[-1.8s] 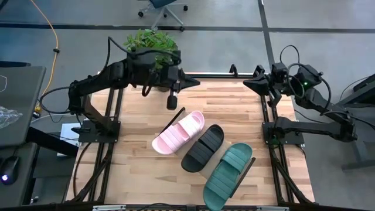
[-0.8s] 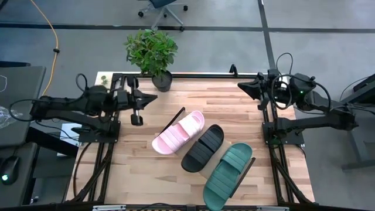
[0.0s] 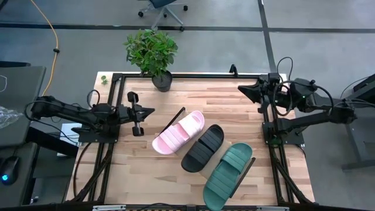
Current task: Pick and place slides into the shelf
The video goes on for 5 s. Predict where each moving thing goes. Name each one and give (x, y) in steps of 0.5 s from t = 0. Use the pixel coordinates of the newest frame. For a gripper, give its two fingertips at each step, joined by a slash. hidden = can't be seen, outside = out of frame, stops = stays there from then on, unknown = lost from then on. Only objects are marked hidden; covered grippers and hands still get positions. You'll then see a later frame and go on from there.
robot's left gripper: (155, 110)/(155, 110) (154, 115)/(154, 115) (154, 121)/(154, 121) (152, 125)/(152, 125) (150, 126)/(150, 126) stops
robot's right gripper: (238, 87)/(238, 87) (238, 90)/(238, 90) (238, 89)/(238, 89) (238, 90)/(238, 90) (238, 89)/(238, 89) (254, 86)/(254, 86) (250, 100)/(250, 100) (253, 110)/(253, 110) (261, 113)/(261, 113) (246, 120)/(246, 120) (240, 121)/(240, 121)

